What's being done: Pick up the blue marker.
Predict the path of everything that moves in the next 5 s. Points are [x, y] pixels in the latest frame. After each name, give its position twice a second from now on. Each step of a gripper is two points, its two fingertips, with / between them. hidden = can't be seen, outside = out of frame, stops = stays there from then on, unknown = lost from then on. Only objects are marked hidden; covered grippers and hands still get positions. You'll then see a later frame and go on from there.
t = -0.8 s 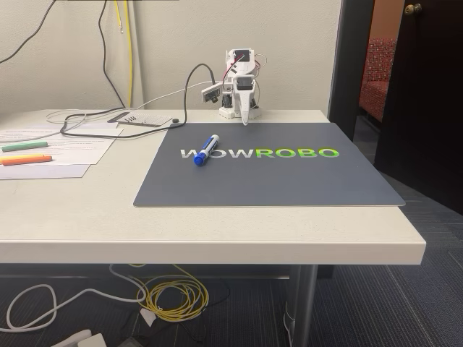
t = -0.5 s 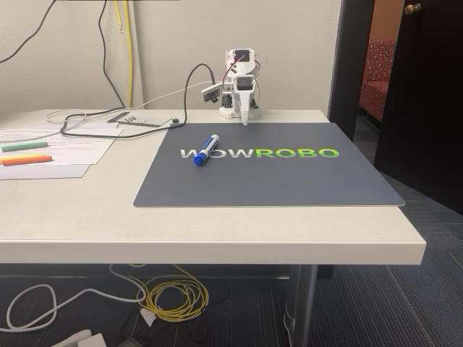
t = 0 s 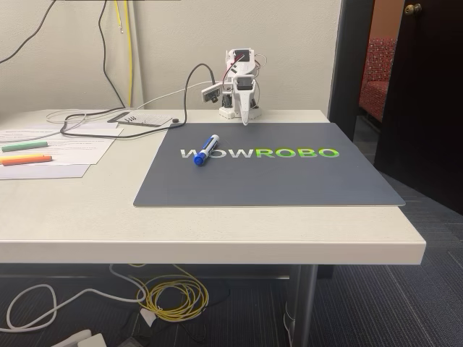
gripper: [248, 123]/[248, 123] [248, 123]/[248, 123] [248, 123]/[248, 123] [248, 123]/[248, 123] [244, 110]/[244, 110] [233, 93]/[233, 93] [218, 99]/[218, 99] [208, 122]/[209, 122] [200, 128]/[214, 128] [201, 136]/[216, 136] [210, 142]/[223, 142]

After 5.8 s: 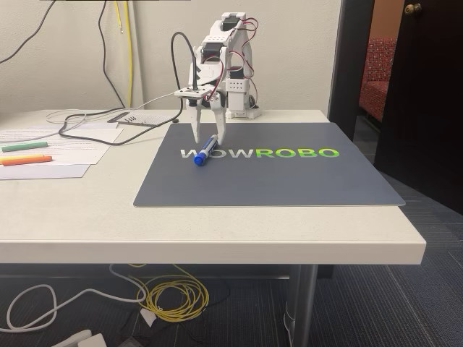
blue marker: [206, 150] [206, 150] [206, 150] [206, 150] [206, 150] [205, 150] [206, 146] [220, 120] [236, 78] [240, 51] [236, 40]
gripper: [198, 142]/[213, 143] [195, 148]/[210, 149] [196, 153]/[212, 155] [197, 156]/[210, 158] [197, 156]/[206, 157] [198, 156]/[204, 156] [203, 152]/[208, 153] [219, 120]/[224, 120] [238, 74]/[241, 70] [243, 52]/[243, 47] [235, 45]/[235, 39]

